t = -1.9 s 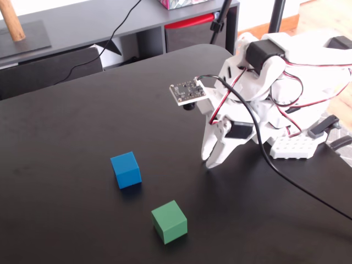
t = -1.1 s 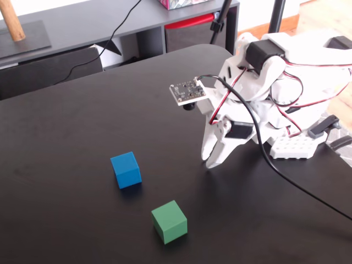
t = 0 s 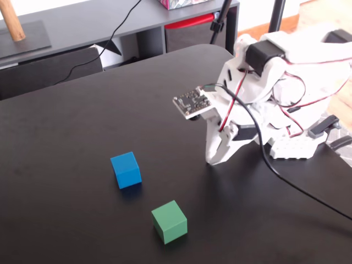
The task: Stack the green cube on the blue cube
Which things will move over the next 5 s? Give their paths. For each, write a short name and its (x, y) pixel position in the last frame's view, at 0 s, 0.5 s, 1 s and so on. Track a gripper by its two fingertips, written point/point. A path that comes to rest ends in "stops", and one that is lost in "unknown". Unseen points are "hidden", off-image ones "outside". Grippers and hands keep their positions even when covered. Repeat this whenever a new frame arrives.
green cube: (169, 222) (169, 222) (169, 222) (169, 222) (169, 222) (169, 222) (169, 222) (169, 222) (167, 212) (172, 198) (149, 171)
gripper: (210, 160)/(210, 160) (221, 149)/(221, 149) (212, 169)/(212, 169) (176, 199)/(176, 199) (160, 187)/(177, 216) (155, 195)/(175, 233) (160, 204)/(179, 242) (155, 213)/(171, 245) (158, 214)/(165, 227) (171, 203)/(178, 216) (138, 175)/(143, 188)

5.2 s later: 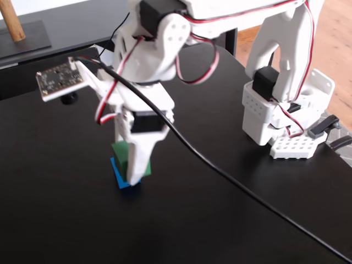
green cube: (131, 158) (115, 140) (116, 141) (122, 147) (127, 153) (122, 155) stops
gripper: (123, 164)/(127, 177) (107, 146)/(110, 158) (113, 148)/(114, 159) (116, 152)/(117, 163) (123, 158)/(124, 170) (118, 161)/(119, 173) (115, 159)/(117, 181) (110, 157)/(112, 186) (110, 138)/(113, 162) (117, 92)/(117, 93) (164, 90)/(164, 90)

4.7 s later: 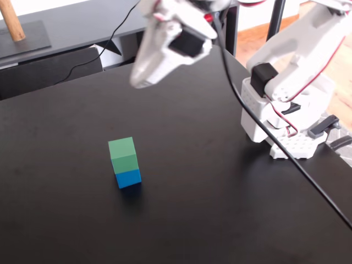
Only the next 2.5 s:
gripper: (136, 86)/(136, 86) (174, 99)/(174, 99) (192, 145)/(192, 145) (196, 162)/(196, 162) (208, 159)/(208, 159) (211, 159)/(211, 159)

